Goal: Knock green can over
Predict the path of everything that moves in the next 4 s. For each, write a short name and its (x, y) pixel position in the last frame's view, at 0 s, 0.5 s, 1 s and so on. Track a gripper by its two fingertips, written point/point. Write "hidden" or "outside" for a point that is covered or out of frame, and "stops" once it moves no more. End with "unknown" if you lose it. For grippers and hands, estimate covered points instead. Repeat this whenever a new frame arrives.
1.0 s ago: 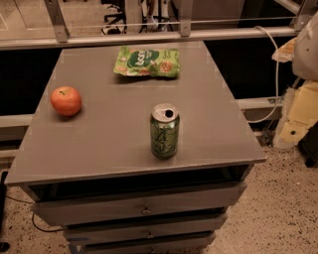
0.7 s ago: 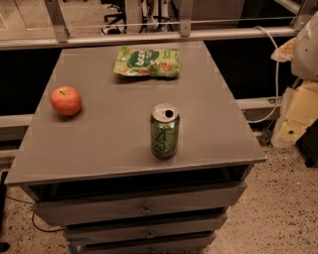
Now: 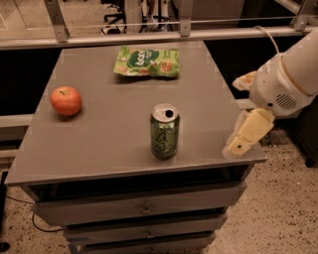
green soda can: (164, 131) (164, 131) (164, 131) (163, 129) (160, 125) (154, 114) (141, 96) (146, 89) (157, 85)
robot gripper: (226, 154)/(234, 84) (196, 152)/(209, 91) (171, 146)/(189, 89) (155, 143)/(175, 84) (148, 135)/(169, 77) (142, 115)/(165, 60) (136, 94)/(162, 42) (148, 103)/(170, 54) (168, 118)/(183, 70)

